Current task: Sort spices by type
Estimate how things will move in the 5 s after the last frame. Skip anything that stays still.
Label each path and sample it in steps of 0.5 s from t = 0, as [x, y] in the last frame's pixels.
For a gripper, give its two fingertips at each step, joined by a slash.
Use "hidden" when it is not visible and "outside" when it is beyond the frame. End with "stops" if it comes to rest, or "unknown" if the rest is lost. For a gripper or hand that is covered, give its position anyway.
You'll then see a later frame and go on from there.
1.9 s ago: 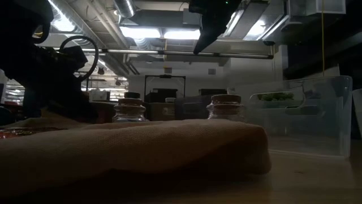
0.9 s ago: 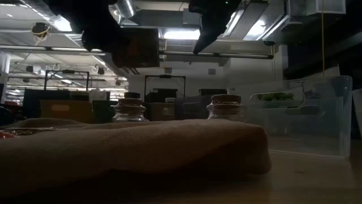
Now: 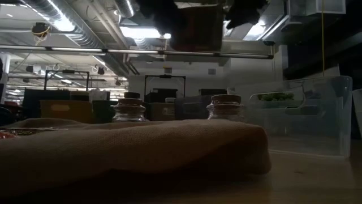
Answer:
red paprika tin: [197, 29] [211, 37] [226, 44] [238, 51] [237, 55] [235, 60] [236, 58] [243, 53] [266, 49] [261, 69] [256, 83]
robot's left gripper: [189, 36]/[185, 25] [225, 35]/[220, 26] [230, 49]/[224, 41] [223, 56]/[218, 50] [227, 55]/[226, 49] [227, 56]/[226, 49] [229, 53]/[228, 47] [235, 45]/[233, 36] [259, 40]/[255, 34] [250, 59]/[245, 57] [250, 71]/[243, 71]
robot's right gripper: [225, 20]/[227, 28] [249, 17]/[249, 27] [259, 45]/[257, 57] [254, 24]/[248, 40] [257, 30]/[251, 42] [256, 50]/[251, 59] [262, 58]/[257, 68] [267, 42]/[261, 54] [268, 31]/[262, 42] [281, 52]/[274, 64] [283, 78]/[274, 89]

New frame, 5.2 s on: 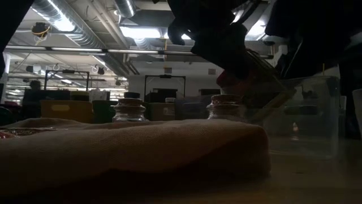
red paprika tin: [256, 87] [257, 112] [258, 114] stops
robot's left gripper: [251, 70]/[243, 72] [258, 63]/[251, 65] [257, 52]/[249, 54] [187, 52]/[175, 41] [143, 87]/[124, 80] [133, 92]/[114, 84] [114, 84]/[91, 75] [119, 39]/[107, 26] [118, 22]/[109, 9] [121, 20]/[113, 8] [113, 2]/outside
robot's right gripper: [283, 82]/[275, 92] [281, 82]/[273, 92] [280, 82]/[273, 92] [283, 71]/[275, 81] [279, 56]/[271, 69] [271, 45]/[263, 61] [250, 29]/[245, 45] outside/[224, 2] outside [223, 13]/[202, 28] [204, 13]/[189, 27]

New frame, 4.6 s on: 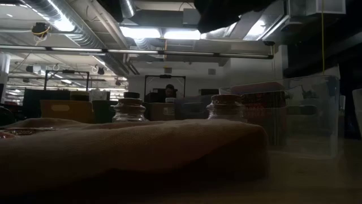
robot's left gripper: [121, 19]/[112, 8] [112, 5]/outside [106, 35]/[99, 25] [106, 42]/[99, 32] [106, 42]/[99, 32] [107, 40]/[100, 30] [106, 44]/[99, 34] [105, 45]/[94, 36] [97, 43]/[89, 33] [88, 55]/[77, 46] [88, 56]/[77, 48]
robot's right gripper: [220, 16]/[200, 31] [203, 13]/[189, 27] [212, 25]/[197, 38] [224, 85]/[205, 91] [240, 97]/[218, 103] [215, 75]/[199, 81] [218, 90]/[201, 93] stops

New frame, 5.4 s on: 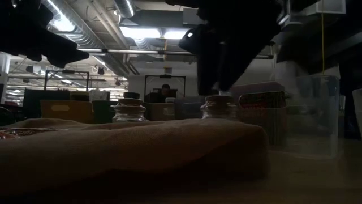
glass spice jar with cork lid: [219, 121] [219, 121] [219, 121] [219, 121] [219, 121] [223, 109] [242, 78] [282, 41] [316, 24] hidden hidden
robot's right gripper: [222, 90]/[204, 95] [222, 88]/[206, 94] [234, 89]/[204, 98] [238, 113]/[207, 116] [227, 112]/[205, 115] [231, 121]/[212, 123] [238, 54]/[219, 68] [296, 32]/[270, 51] outside/[325, 28] outside outside

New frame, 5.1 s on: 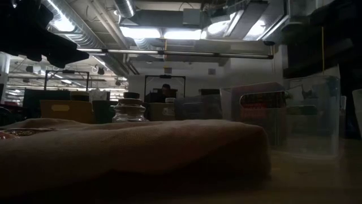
glass spice jar with cork lid: [130, 121] [130, 121] [130, 121] [130, 121] [130, 121] [130, 121] [130, 121] [130, 121] [133, 119] [158, 99] [204, 53]
robot's right gripper: outside outside outside outside outside/[340, 48] [218, 23]/[203, 38] [137, 77]/[133, 83] [125, 95]/[124, 97] [124, 122]/[123, 119] [155, 100]/[149, 103] [221, 32]/[208, 49]

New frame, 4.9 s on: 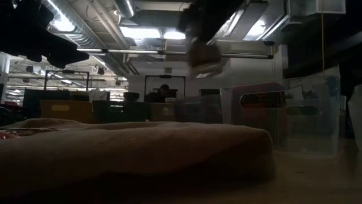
robot's right gripper: [201, 42]/[190, 57] [330, 5]/[294, 34] outside outside outside outside outside outside outside outside outside

